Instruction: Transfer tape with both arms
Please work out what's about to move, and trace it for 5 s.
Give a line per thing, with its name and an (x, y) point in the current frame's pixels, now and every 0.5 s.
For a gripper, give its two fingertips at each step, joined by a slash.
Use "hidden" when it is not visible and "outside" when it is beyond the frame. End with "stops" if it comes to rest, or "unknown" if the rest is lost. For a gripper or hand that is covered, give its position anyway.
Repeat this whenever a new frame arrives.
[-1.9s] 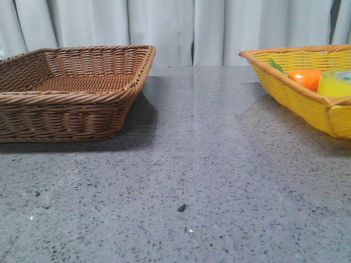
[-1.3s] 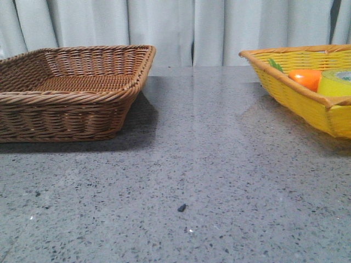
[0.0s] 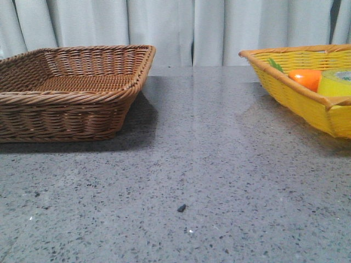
yellow tape roll: (350, 89) (350, 89) (350, 89) (350, 89) (350, 89) (350, 89) (350, 89) (350, 85) (334, 54) (261, 13) (234, 75)
right gripper: outside outside outside outside outside outside (322, 78)/(347, 74) (323, 97)/(337, 94) (300, 65)/(313, 62) (213, 13)/(229, 11) (189, 66)/(209, 64)

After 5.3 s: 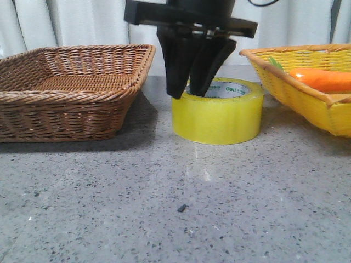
yellow tape roll: (217, 111) (217, 111) (217, 111) (217, 111) (217, 111) (216, 111) (154, 78) (92, 46) (69, 78) (67, 87) (67, 89)
left gripper: outside outside outside (187, 43)/(236, 49) (222, 99)/(261, 112) (237, 117)/(257, 123) (175, 84)/(194, 90) (112, 52)/(131, 57) (89, 85)/(108, 90) (79, 49)/(102, 51) outside

